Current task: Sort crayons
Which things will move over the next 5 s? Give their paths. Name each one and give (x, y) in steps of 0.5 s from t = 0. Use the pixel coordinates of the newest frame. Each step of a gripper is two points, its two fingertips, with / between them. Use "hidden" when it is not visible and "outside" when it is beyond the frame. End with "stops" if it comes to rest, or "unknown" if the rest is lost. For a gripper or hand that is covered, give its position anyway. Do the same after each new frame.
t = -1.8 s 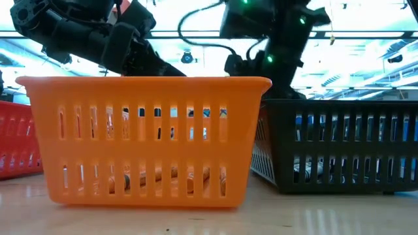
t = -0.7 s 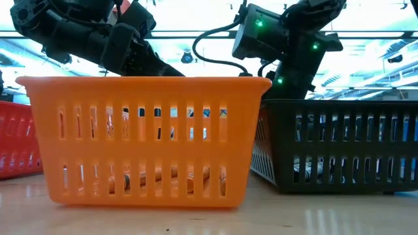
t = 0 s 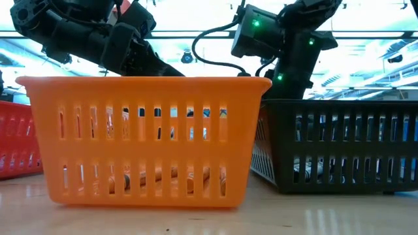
robot's right gripper: (260, 160)/(262, 160) (250, 126)/(251, 126) (214, 78)/(216, 80) (222, 60)/(224, 63) (191, 57)/(194, 61) (166, 85)/(171, 88) (174, 101)/(190, 110) (207, 72)/(217, 78) (226, 110)/(232, 110) (246, 147)/(251, 145) (245, 153)/(251, 151)

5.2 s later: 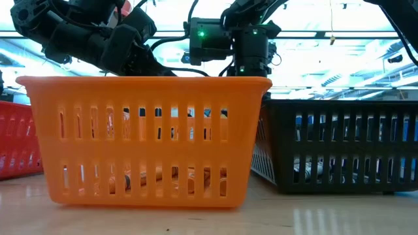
orange crayon: hidden hidden hidden hidden hidden hidden (181, 16) (180, 14) (179, 15) (175, 24) (173, 33)
robot's left gripper: (185, 85)/(184, 82) (185, 84)/(185, 81) (185, 84)/(184, 81) (185, 84)/(185, 81) (185, 84)/(185, 81) (189, 68)/(187, 62) (193, 36)/(189, 26) (193, 26)/(191, 21) (192, 25)/(191, 23) (187, 51)/(187, 49) (187, 53)/(186, 51)
robot's right gripper: (244, 153)/(250, 152) (244, 167)/(250, 167) (245, 169)/(248, 168) (239, 148)/(240, 148) (216, 95)/(217, 95) (180, 23)/(181, 25) (173, 2)/(174, 4) outside/(173, 1) (174, 5)/(179, 10) (210, 13)/(214, 17) (265, 95)/(267, 92)

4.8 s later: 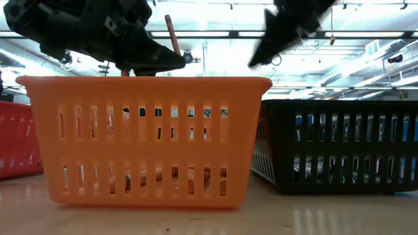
orange crayon: (173, 37) (174, 27) (184, 12) (183, 39) (181, 66) (180, 83) hidden hidden hidden hidden hidden
robot's left gripper: (185, 61)/(184, 59) (185, 45)/(184, 43) (190, 29)/(190, 26) (183, 71)/(185, 65) (178, 78)/(182, 72) (153, 117)/(159, 109) (170, 89)/(185, 61) (246, 76)/(258, 63) (247, 121)/(256, 114) (225, 100)/(230, 96) (202, 95)/(206, 91)
robot's right gripper: (248, 63)/(250, 63) (275, 90)/(276, 88) (272, 81)/(271, 82) (273, 90)/(271, 90) (276, 87)/(273, 88) (274, 81)/(271, 82) (272, 82)/(269, 82) (271, 92)/(270, 92) (305, 124)/(300, 124) (308, 147)/(296, 144) (305, 165)/(293, 163)

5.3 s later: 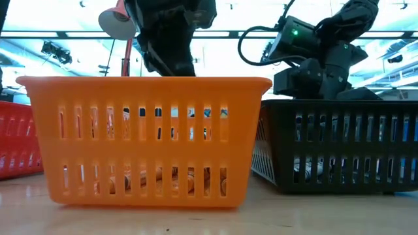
black crayon: hidden hidden hidden (298, 87) (300, 82) hidden (346, 168) stops
robot's left gripper: (194, 95)/(198, 91) (191, 97)/(194, 93) (188, 96)/(191, 92) (165, 106)/(166, 105) (171, 104)/(172, 102) (174, 104)/(176, 102) (185, 99)/(184, 98) (180, 61)/(178, 58) (161, 52)/(159, 48) (135, 58)/(132, 55) (120, 56)/(117, 51)
robot's right gripper: (307, 167)/(298, 165) (305, 166)/(304, 165) (295, 150)/(293, 149) (295, 98)/(293, 97) (308, 91)/(305, 90) (307, 124)/(300, 120) (307, 99)/(288, 91) (286, 52)/(277, 50) (290, 28)/(288, 29) (304, 26)/(304, 29) (312, 37)/(312, 40)

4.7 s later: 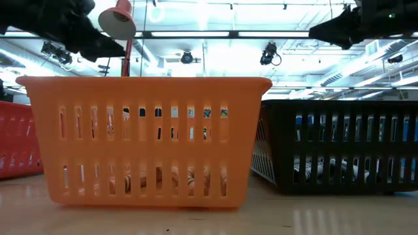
robot's left gripper: (128, 52)/(125, 48) (118, 65)/(114, 61) (112, 60)/(108, 57) (105, 58)/(98, 54) (103, 53)/(94, 48) (107, 56)/(100, 50) stops
robot's right gripper: (309, 32)/(308, 35) (313, 42)/(313, 45) (319, 49)/(318, 52) (318, 48)/(318, 53) (317, 53)/(317, 59) stops

